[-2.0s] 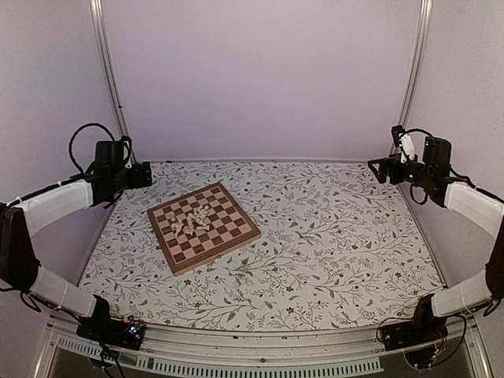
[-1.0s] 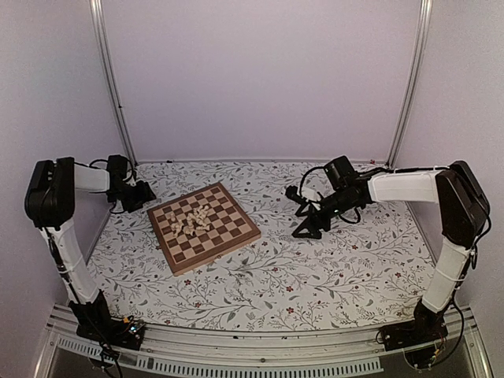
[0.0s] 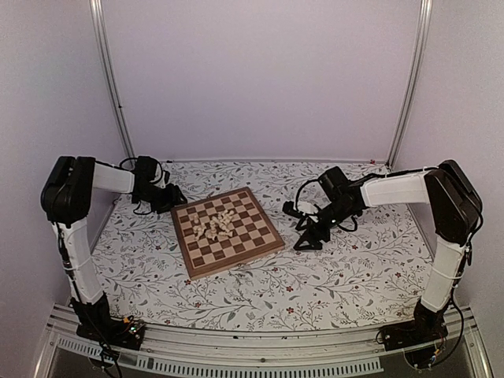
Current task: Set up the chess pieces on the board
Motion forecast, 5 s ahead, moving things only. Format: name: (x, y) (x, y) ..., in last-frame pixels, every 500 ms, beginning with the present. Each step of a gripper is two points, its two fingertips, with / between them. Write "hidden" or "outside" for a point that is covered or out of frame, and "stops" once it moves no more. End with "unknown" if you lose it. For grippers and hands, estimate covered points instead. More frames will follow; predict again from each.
wooden chessboard: (225, 232) (252, 238) (264, 243) (274, 247) stops
light wooden chess piece: (213, 229) (239, 235) (252, 241) (262, 245) stops
tall light wooden chess piece: (209, 233) (234, 239) (247, 244) (257, 248) stops
light wooden chess piece: (195, 218) (223, 222) (235, 226) (244, 230) stops
light wooden pawn: (202, 225) (229, 231) (241, 235) (251, 239) stops
light wooden chess piece: (221, 216) (249, 223) (262, 227) (272, 231) (272, 231) (272, 231) hidden hidden hidden hidden hidden
light wooden chess piece: (198, 235) (223, 239) (235, 244) (245, 248) (245, 248) (245, 248) (245, 248) (245, 248) (245, 248) (249, 248) (249, 254)
robot's left gripper: (175, 208)/(187, 202) (204, 207)/(215, 201) (218, 211)/(230, 205) (218, 192)/(233, 190) (202, 150)/(219, 152) (197, 152)/(216, 155) (198, 147)/(217, 149) (199, 147)/(217, 149) (200, 148)/(218, 150) stops
robot's right gripper: (296, 248)/(298, 229) (311, 256)/(312, 234) (325, 263)/(327, 240) (327, 257)/(330, 232) (298, 213)/(298, 196) (266, 242)/(264, 233) (267, 249)/(266, 241) (265, 250)/(264, 240) (263, 247)/(263, 241) (262, 247)/(262, 244) (266, 242)/(266, 239)

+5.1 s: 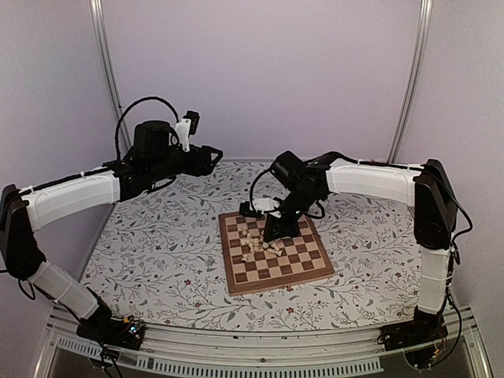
light wooden chess piece: (265, 245) (286, 246) (312, 245) (313, 249) (315, 253) (317, 257) (318, 258) (318, 260) (310, 264) (300, 265) (297, 265)
light wooden chess piece: (247, 257) (234, 249) (230, 242) (234, 234) (237, 230) (234, 231) stops
robot's right gripper: (267, 239)/(266, 236) (294, 235)/(294, 232) (315, 240)/(315, 238) (315, 243)/(315, 240) (317, 249)/(317, 246) (320, 260)/(320, 251) (321, 253)/(321, 240) (320, 266)/(319, 258) (311, 265)/(310, 262) (297, 265)/(297, 261) (303, 261)/(302, 248)

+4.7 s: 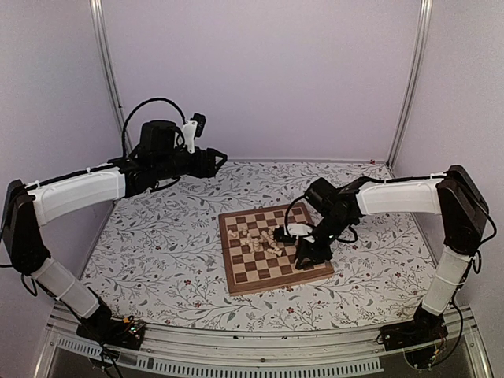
tall light wooden chess piece: (257, 246) (257, 246) (257, 246) (257, 246) (257, 246) (258, 247) (268, 249) (274, 262) (273, 268) stops
robot's left gripper: (209, 155)/(226, 158) (219, 158)/(235, 164) (243, 219)/(255, 229) (248, 235)/(257, 244) (253, 239)/(260, 245) (256, 241)/(259, 243) (269, 242)/(271, 244) (273, 258)/(275, 260) (272, 265)/(274, 268) (273, 263)/(277, 269) (264, 211)/(277, 228)
robot's right gripper: (297, 268)/(297, 259) (328, 221)/(330, 210) (340, 221)/(344, 210) stops

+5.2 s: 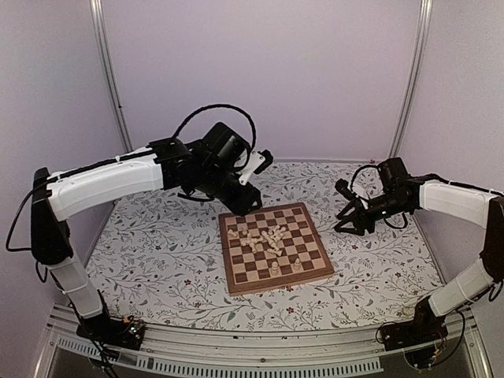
light wooden chess piece: (244, 230) (244, 230) (244, 230) (244, 230) (242, 242) (238, 263) stops
robot's left gripper: (249, 199)/(260, 207) (235, 220)/(245, 226) (239, 222)/(247, 227) (244, 226)/(246, 227) (244, 215)/(246, 216) (240, 263)/(242, 264) (242, 262)/(244, 263) (240, 264)/(242, 266) (244, 246)/(254, 254) (244, 225)/(254, 231) (243, 232)/(250, 236)

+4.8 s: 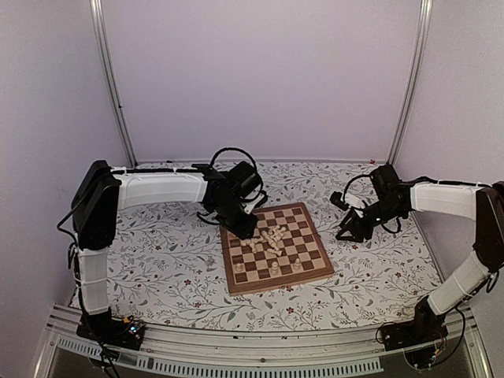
light wooden pawn: (249, 236) (248, 239) (247, 237) (245, 230) (248, 257) (250, 263) stops
robot's left gripper: (243, 231)/(250, 236) (246, 234)/(250, 237) (247, 232)/(249, 234) (249, 224)/(251, 225) (253, 254)/(255, 256) (251, 264)/(253, 266) (252, 264)/(254, 267) (249, 263)/(254, 268) (264, 235)/(272, 244) (269, 217)/(277, 224) (268, 221)/(275, 226)

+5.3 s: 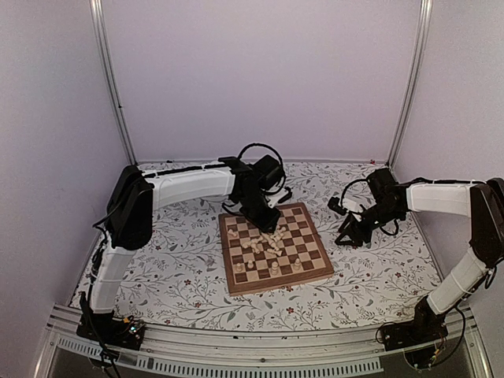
light wooden chess piece: (273, 231) (274, 229) (275, 227) (276, 216) (279, 217) (287, 207) (287, 208) (287, 208) stops
robot's left gripper: (266, 226)/(272, 231) (267, 227)/(272, 230) (266, 230)/(269, 231) (265, 219)/(267, 221) (272, 218)/(274, 220) (279, 211)/(281, 212) (280, 212)/(282, 213) (281, 213)/(283, 214) (282, 217)/(284, 218) stops
robot's right gripper: (337, 242)/(340, 231) (336, 243)/(340, 232) (336, 244)/(340, 232) (336, 245)/(339, 233) (306, 200)/(309, 198) (297, 201)/(297, 205) (290, 206)/(290, 210) (290, 208)/(291, 211) (290, 205)/(291, 209) stops

